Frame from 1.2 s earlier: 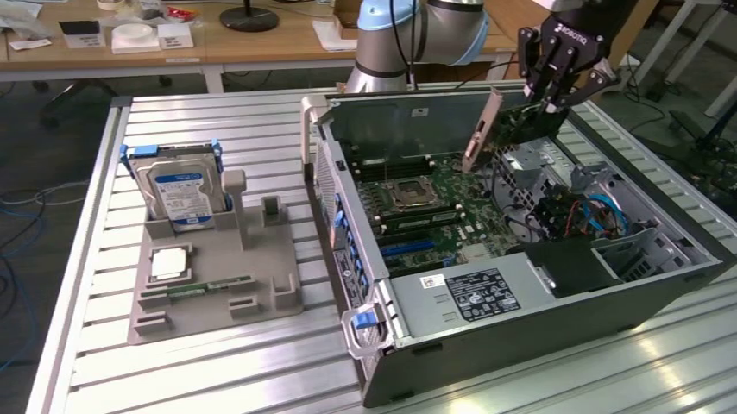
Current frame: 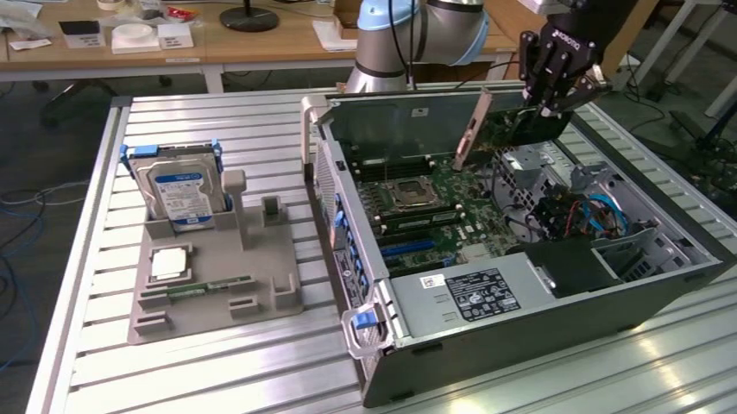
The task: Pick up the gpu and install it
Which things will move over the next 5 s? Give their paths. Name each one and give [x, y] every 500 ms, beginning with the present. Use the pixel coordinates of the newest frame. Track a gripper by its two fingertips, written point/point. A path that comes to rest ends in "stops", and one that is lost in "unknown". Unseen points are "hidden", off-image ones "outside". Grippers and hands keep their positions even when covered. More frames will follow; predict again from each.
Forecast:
graphics card with metal bracket: [511, 129] [507, 130] [502, 131] [497, 132] [492, 133] [490, 134] [487, 138] [483, 143] [478, 148] [473, 150] [471, 152]
gripper: [526, 118]/[533, 125] [523, 119]/[530, 127] [516, 121]/[524, 129] [507, 123]/[514, 131] [502, 124]/[509, 132] [502, 126]/[508, 133] [499, 131]/[506, 139] [496, 136]/[503, 144] [491, 139]/[497, 146] [484, 141]/[491, 149] [483, 142]/[489, 150]

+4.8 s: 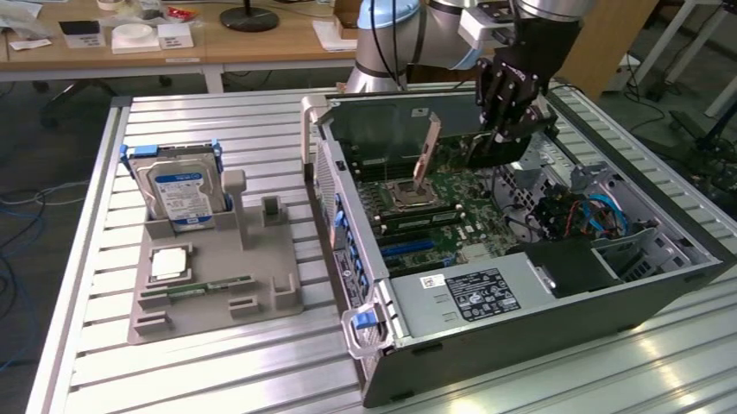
graphics card with metal bracket: [471, 152] [471, 152] [471, 152] [471, 153] [471, 153] [471, 153] [471, 153] [470, 155] [470, 157] [468, 162] [466, 167]
gripper: [483, 142]/[489, 150] [483, 142]/[489, 150] [483, 142]/[489, 150] [483, 143]/[489, 151] [483, 143]/[489, 151] [482, 144]/[488, 152] [482, 144]/[488, 152] [482, 145]/[488, 153] [481, 147]/[487, 155] [481, 152]/[487, 161] [481, 158]/[487, 166]

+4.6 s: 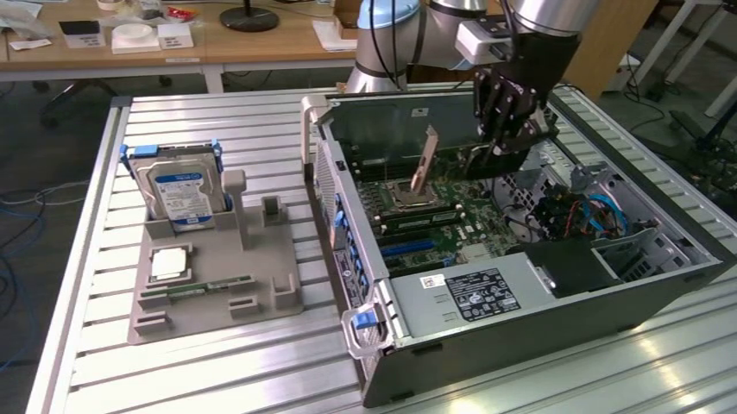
graphics card with metal bracket: [468, 163] [465, 168] [462, 174] [459, 176] [459, 177] [457, 179] [457, 180] [457, 181] [456, 184] [454, 187] [452, 192]
gripper: [481, 154]/[487, 162] [480, 159]/[486, 167] [475, 165]/[481, 173] [474, 166]/[480, 175] [474, 167]/[480, 176] [473, 169]/[479, 178] [472, 170]/[478, 178] [471, 172]/[477, 181] [471, 173]/[477, 182] [470, 176]/[475, 184] [467, 182]/[473, 190]

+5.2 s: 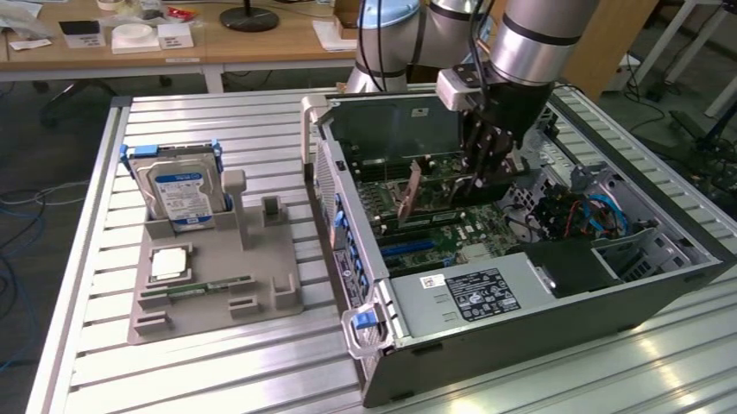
graphics card with metal bracket: [451, 193] [450, 196] [450, 198] [449, 200] [448, 202] [447, 203] stops
gripper: [466, 183]/[472, 192] [464, 188]/[470, 196] [463, 191]/[468, 199] [462, 192]/[468, 201] [462, 192]/[468, 201] stops

